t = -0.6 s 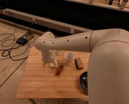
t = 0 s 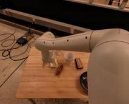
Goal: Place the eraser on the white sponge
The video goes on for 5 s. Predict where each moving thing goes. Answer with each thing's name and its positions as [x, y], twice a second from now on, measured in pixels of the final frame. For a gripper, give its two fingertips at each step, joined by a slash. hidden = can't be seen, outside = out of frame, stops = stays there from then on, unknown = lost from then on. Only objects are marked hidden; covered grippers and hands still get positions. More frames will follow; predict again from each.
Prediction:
robot's right gripper: [44, 68]/[57, 67] [44, 68]/[57, 67] [44, 68]/[57, 67] [44, 68]/[57, 67] [50, 66]/[63, 66] [61, 66]/[72, 65] [69, 66]/[79, 64] [72, 64]/[82, 62] [73, 65]/[82, 63] [74, 65]/[82, 63] [77, 64]/[79, 64]

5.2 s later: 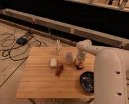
black eraser with orange label: [79, 64] [79, 64] [79, 63] [72, 63] [64, 62] [59, 61] [57, 61] [55, 61] stops
robot's right gripper: [79, 64]/[79, 64] [81, 62]/[82, 62] [80, 62]/[80, 62] [72, 64]/[73, 64] [63, 62]/[63, 62] [58, 60]/[59, 59] [56, 60]/[56, 60] [54, 60]/[55, 60] [51, 62]/[55, 60] [49, 62]/[59, 58] [49, 62]/[59, 58]

